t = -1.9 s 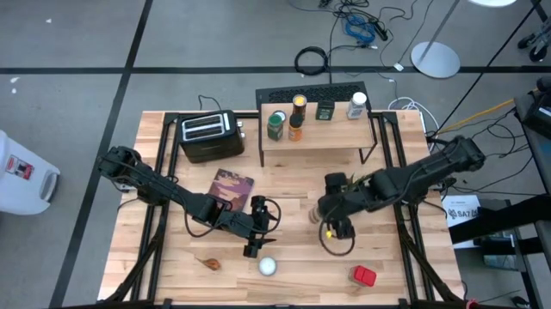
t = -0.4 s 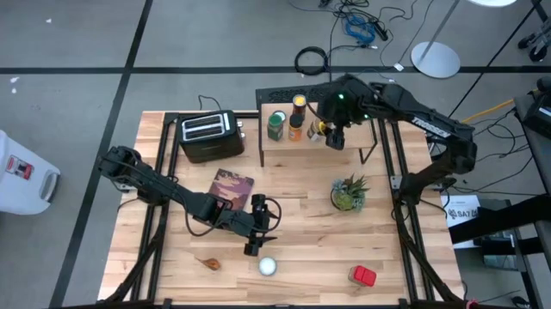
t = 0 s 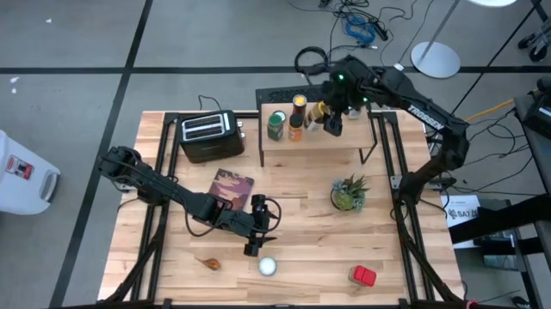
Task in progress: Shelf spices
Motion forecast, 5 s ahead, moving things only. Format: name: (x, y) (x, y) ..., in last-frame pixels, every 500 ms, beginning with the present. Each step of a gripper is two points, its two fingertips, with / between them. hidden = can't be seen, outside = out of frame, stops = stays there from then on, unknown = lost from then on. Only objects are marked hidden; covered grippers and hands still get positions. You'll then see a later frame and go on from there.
robot's left gripper: (279, 219)/(276, 238) (279, 219)/(276, 238) (279, 219)/(276, 238) (279, 219)/(276, 238) (279, 219)/(276, 238) (279, 219)/(276, 238) (279, 219)/(276, 238) (279, 219)/(276, 238) (278, 219)/(276, 238) (277, 219)/(275, 238) (269, 227)/(265, 245)
robot's right gripper: (316, 120)/(319, 105) (318, 122)/(322, 108) (315, 123)/(319, 110) (316, 124)/(320, 111) (316, 125)/(319, 112) (316, 127)/(320, 113) (316, 129)/(319, 113) (319, 123)/(323, 107) (324, 125)/(327, 108) (324, 157)/(323, 138) (330, 188)/(326, 168)

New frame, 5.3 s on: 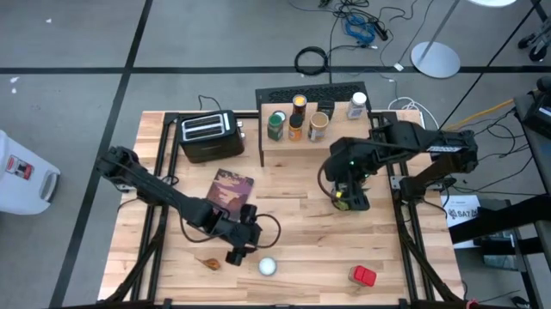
robot's left gripper: (262, 230)/(257, 249) (229, 234)/(223, 253) (209, 247)/(203, 266) (207, 258)/(202, 274) (210, 257)/(206, 272) (212, 257)/(210, 266) (232, 246)/(232, 247) (252, 234)/(252, 234) (271, 225)/(271, 226) (277, 213)/(274, 221) (256, 211)/(253, 222)
robot's right gripper: (333, 200)/(327, 180) (333, 211)/(327, 190) (334, 216)/(329, 195) (332, 216)/(327, 196) (329, 219)/(324, 198) (330, 222)/(324, 201) (330, 223)/(324, 202) (329, 227)/(323, 206) (329, 229)/(325, 208) (325, 233)/(321, 213) (312, 232)/(307, 212)

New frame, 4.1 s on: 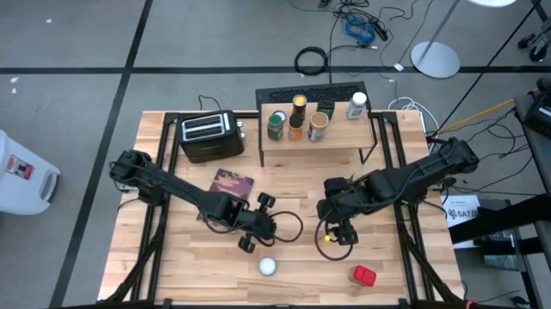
orange spice packet: hidden hidden hidden (269, 224) (269, 224) (269, 226) (268, 226) (267, 222) (268, 211) (274, 197) (282, 182)
robot's left gripper: (272, 225)/(272, 225) (276, 209)/(273, 219) (254, 211)/(251, 221) (260, 205)/(259, 215) (259, 204)/(258, 215) (261, 205)/(260, 215) (265, 206)/(265, 216) (266, 205)/(266, 215) (261, 185)/(263, 195) (264, 178)/(269, 186) (261, 173)/(267, 180)
robot's right gripper: (329, 230)/(324, 209) (324, 233)/(319, 213) (309, 233)/(304, 213) (303, 228)/(298, 211) (287, 228)/(280, 214) (280, 226)/(272, 214) (274, 227)/(269, 217) (270, 221)/(269, 219) (271, 216)/(271, 216) (277, 198)/(277, 197) (284, 185)/(284, 185)

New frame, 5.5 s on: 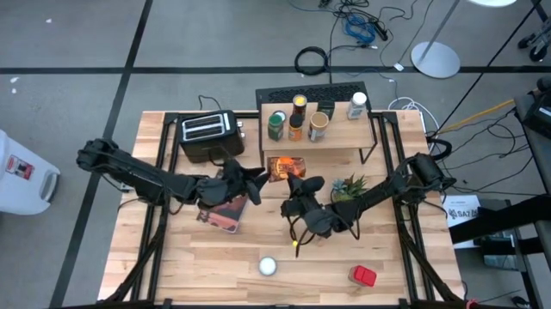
orange spice packet: (286, 168) (286, 168) (287, 168) (282, 175) (275, 188) (267, 202) (266, 208) hidden hidden hidden (269, 211)
robot's left gripper: (265, 168)/(271, 173) (265, 164)/(271, 168) (275, 168)/(277, 170) (274, 170)/(274, 171) (264, 182)/(264, 182) (259, 199)/(259, 199) (266, 205)/(266, 205) (267, 209)/(267, 210) (271, 205)/(270, 213) (272, 198)/(271, 209) (268, 193)/(268, 204)
robot's right gripper: (288, 173)/(288, 173) (287, 170)/(287, 170) (287, 171)/(287, 170) (286, 177)/(286, 176) (284, 192)/(291, 184) (291, 201)/(298, 192) (294, 202)/(302, 194) (296, 205)/(304, 197) (296, 205)/(304, 197) (297, 207)/(304, 199) (298, 210)/(305, 202)

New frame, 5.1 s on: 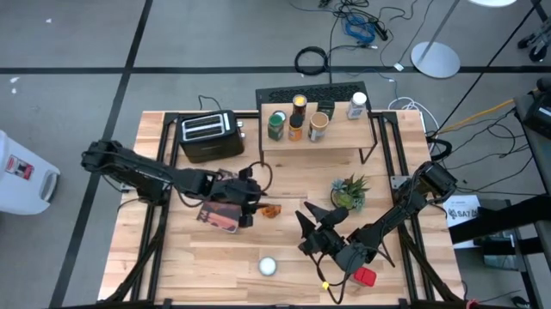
orange spice packet: (269, 211) (269, 211) (269, 211) (272, 208) (282, 194) (292, 179) (315, 148) (333, 131) (340, 127) (345, 130) (345, 132)
robot's left gripper: (267, 195)/(268, 206) (266, 196)/(266, 207) (269, 199)/(270, 209) (269, 202)/(270, 207) (275, 199)/(275, 200) (289, 171)/(289, 171) (310, 140)/(310, 140) (334, 117)/(334, 117) (336, 117)/(336, 117) (344, 120)/(344, 120) (343, 118)/(343, 118)
robot's right gripper: (298, 210)/(305, 202) (299, 210)/(307, 201) (300, 211)/(308, 203) (300, 212)/(308, 203) (302, 219)/(310, 210) (310, 238)/(318, 228) (320, 256)/(327, 245) (325, 262)/(331, 251) (328, 262)/(334, 250) (325, 261)/(329, 248) (326, 257)/(330, 245)

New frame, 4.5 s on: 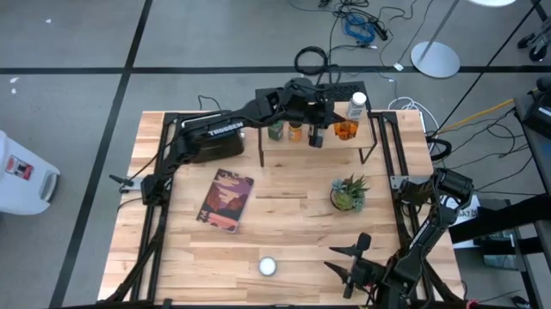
robot's left gripper: (344, 120)/(344, 120) (343, 118)/(343, 118) (343, 125)/(343, 125) (343, 127)/(343, 128) (343, 124)/(343, 127) (344, 127)/(343, 130) stops
robot's right gripper: (325, 261)/(329, 248) (326, 257)/(330, 245) (327, 255)/(331, 242) (326, 254)/(330, 242) (326, 255)/(330, 242) (326, 255)/(330, 242) (324, 234)/(328, 225) (337, 201)/(344, 194) stops

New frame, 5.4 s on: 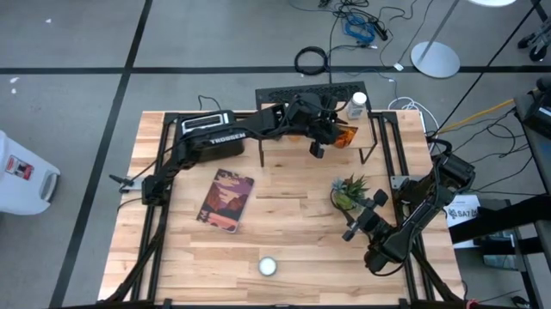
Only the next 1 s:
robot's left gripper: (347, 123)/(345, 131) (346, 126)/(343, 135) (318, 140)/(315, 148)

